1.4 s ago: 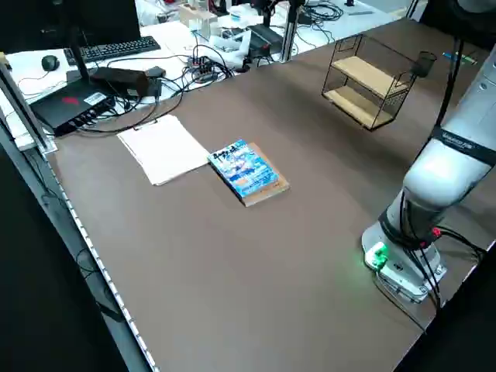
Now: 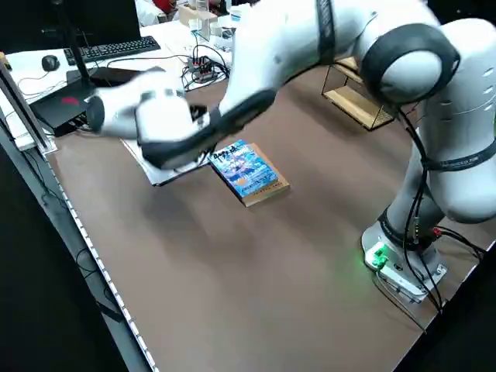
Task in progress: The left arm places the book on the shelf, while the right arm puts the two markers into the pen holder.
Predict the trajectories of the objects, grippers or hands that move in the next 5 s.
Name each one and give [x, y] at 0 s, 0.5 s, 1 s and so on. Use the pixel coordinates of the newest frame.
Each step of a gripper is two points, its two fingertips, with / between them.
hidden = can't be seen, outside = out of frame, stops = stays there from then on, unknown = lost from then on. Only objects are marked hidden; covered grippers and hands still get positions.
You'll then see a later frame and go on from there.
blue-covered book: [242, 169] [242, 169] [242, 169] [242, 168] [243, 166] [243, 159] [243, 152] [251, 122] [258, 92] [273, 74] [284, 69]
blue marker: hidden hidden hidden [453, 58] [453, 58] [452, 49] [449, 38] [447, 34] [444, 30] [439, 30] [433, 35]
left gripper: [220, 131]/[217, 115] [223, 148]/[221, 130] [227, 165]/[225, 146] [230, 178]/[229, 160] [231, 174]/[231, 166] [232, 167]/[232, 160] [233, 159]/[233, 153] [241, 129]/[241, 123] [248, 99]/[248, 93] [262, 81]/[262, 74] [287, 71]/[287, 65]
right gripper: outside outside outside [447, 57]/[455, 52] [448, 57]/[453, 54] [447, 48]/[451, 45] [446, 38]/[449, 35] [442, 32]/[447, 30] [439, 27]/[444, 25] [435, 25]/[439, 23] [430, 27]/[434, 25]

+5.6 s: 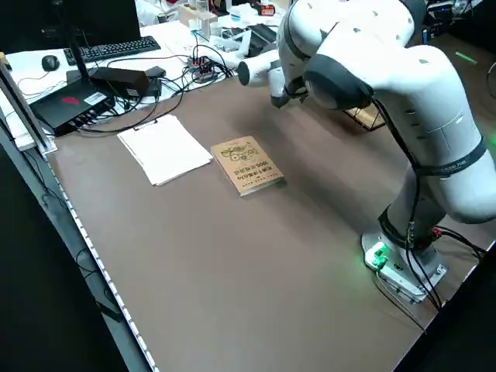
green marker: [466, 57] [466, 57] [466, 57] [466, 57] [466, 57] [466, 57] [466, 57] [465, 57] [463, 57] [457, 49] [449, 37]
left gripper: [325, 61]/[325, 55] [334, 56]/[334, 50] [342, 51]/[342, 45] [350, 50]/[350, 44] [355, 55]/[355, 49] [361, 61]/[361, 55] [360, 67]/[360, 61] [359, 73]/[360, 64] [358, 78]/[360, 65] [354, 80]/[356, 64] [350, 82]/[352, 62]
right gripper: [423, 33]/[428, 31] outside outside outside outside [460, 43]/[470, 40] [457, 54]/[467, 50] [456, 57]/[465, 53] [456, 56]/[462, 53] [451, 47]/[455, 44] [443, 35]/[447, 32]

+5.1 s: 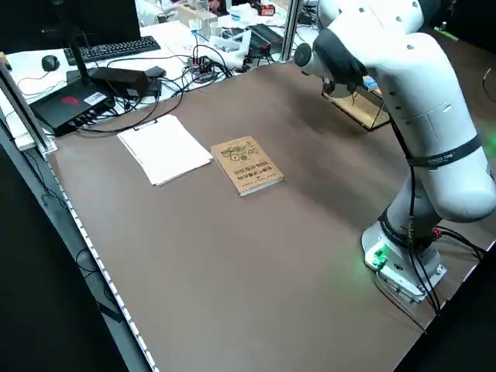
green marker: [446, 33] [444, 28] [443, 26] hidden hidden hidden hidden [424, 63] stops
left gripper: [349, 82]/[351, 62] [334, 75]/[337, 55] [315, 69]/[322, 50] [289, 65]/[304, 50] [262, 61]/[286, 50] [250, 51]/[279, 44] [255, 35]/[285, 30] [260, 19]/[290, 16] [270, 21]/[300, 17] [274, 24]/[304, 20] [276, 25]/[305, 21]
right gripper: [441, 32]/[445, 29] [441, 22]/[445, 20] [438, 20]/[444, 19] [431, 29]/[439, 28] [423, 38]/[434, 37] [419, 43]/[431, 42] outside outside outside outside outside

